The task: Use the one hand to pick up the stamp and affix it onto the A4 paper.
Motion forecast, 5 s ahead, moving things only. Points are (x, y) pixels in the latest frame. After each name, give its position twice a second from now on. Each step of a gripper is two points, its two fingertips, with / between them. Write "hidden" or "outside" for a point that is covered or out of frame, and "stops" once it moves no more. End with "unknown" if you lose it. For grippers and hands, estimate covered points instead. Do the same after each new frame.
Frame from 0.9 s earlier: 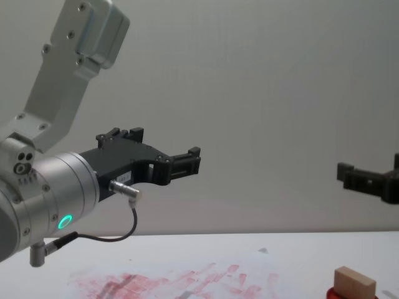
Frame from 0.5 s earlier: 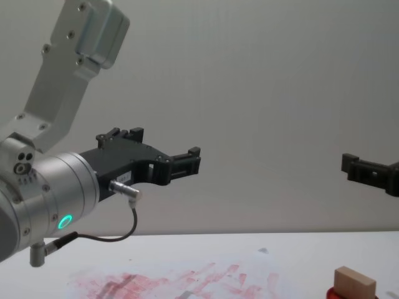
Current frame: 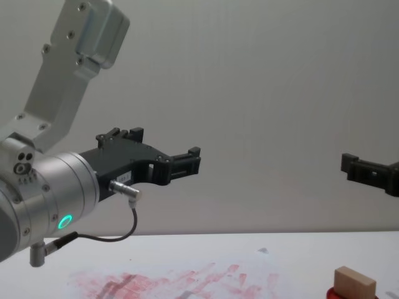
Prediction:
wooden block stamp: (355, 285) (355, 285) (355, 285) (355, 285) (354, 285) (348, 282) (344, 280) (344, 280) (342, 277) (336, 269) (331, 262)
round red ink pad: (353, 298) (353, 298) (353, 298) (353, 298) hidden hidden (343, 293) (343, 293) (343, 293) stops
right gripper: (345, 163)/(398, 154) (357, 181)/(398, 173) (369, 234)/(398, 225) (347, 279)/(393, 267) (318, 292)/(366, 275) (308, 293)/(357, 274) (301, 294)/(350, 273) (303, 294)/(352, 274) (306, 289)/(351, 272) (309, 278)/(345, 265) (312, 267)/(339, 259)

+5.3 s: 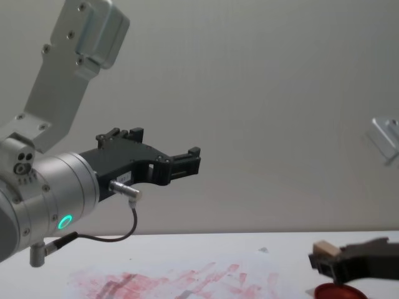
wooden block stamp: (327, 257) (286, 230) (256, 238) (246, 271) (244, 282) (249, 255) (264, 224) (290, 239) (317, 254) (331, 268) (329, 278)
right gripper: (314, 261)/(335, 255) (273, 233)/(293, 227) (244, 242)/(264, 236) (234, 278)/(255, 269) (232, 290)/(253, 279) (238, 260)/(259, 251) (253, 226)/(273, 219) (279, 242)/(299, 235) (304, 258)/(325, 251) (316, 272)/(339, 264) (306, 283)/(335, 271)

